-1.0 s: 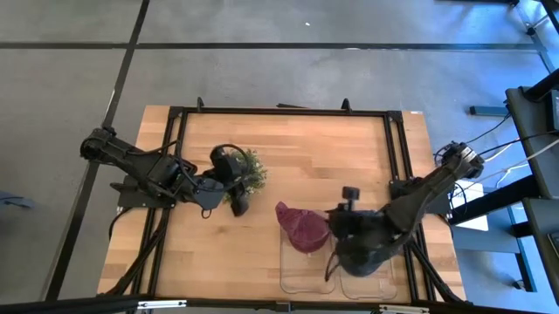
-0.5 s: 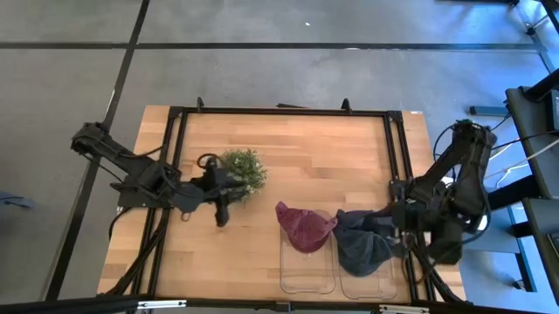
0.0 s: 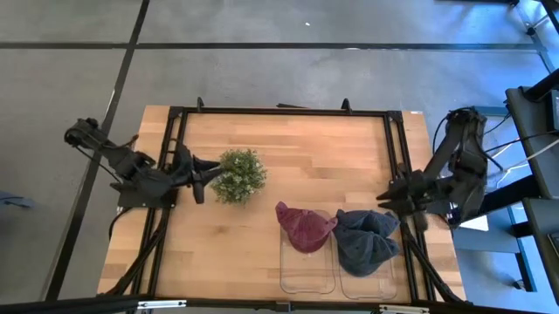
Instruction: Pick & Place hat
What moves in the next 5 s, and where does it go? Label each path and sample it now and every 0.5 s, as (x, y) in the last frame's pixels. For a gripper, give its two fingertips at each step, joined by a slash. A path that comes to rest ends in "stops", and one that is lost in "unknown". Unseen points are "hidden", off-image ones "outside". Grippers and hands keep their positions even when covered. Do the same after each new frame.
robot's right gripper: (378, 205)/(376, 199) (394, 206)/(389, 200) (383, 205)/(380, 199) (375, 198)/(372, 192) (366, 196)/(364, 190) (355, 191)/(354, 186) stops

